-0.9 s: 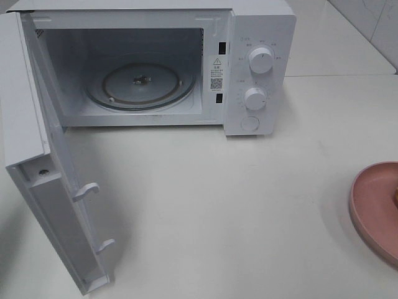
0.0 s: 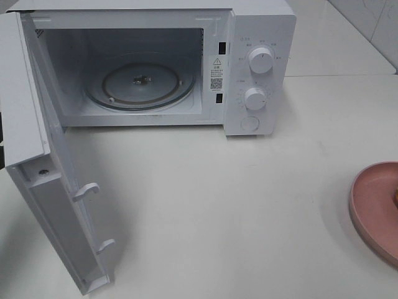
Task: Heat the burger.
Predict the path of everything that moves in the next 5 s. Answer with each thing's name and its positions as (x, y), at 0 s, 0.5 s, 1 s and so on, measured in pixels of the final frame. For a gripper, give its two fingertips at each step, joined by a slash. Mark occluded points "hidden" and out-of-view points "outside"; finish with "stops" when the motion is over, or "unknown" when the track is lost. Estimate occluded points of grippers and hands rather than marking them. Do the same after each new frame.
white microwave door: (47, 148) (85, 130) (116, 101) (119, 93) (122, 84) (124, 76) stops
black robot gripper: (5, 156)/(3, 123) (52, 153)/(53, 118) (111, 120)/(101, 93) (148, 109)/(135, 84) (186, 97)/(169, 74) (224, 85)/(202, 65) (204, 133)/(167, 109) (185, 180)/(132, 152) (169, 217)/(104, 188) outside outside

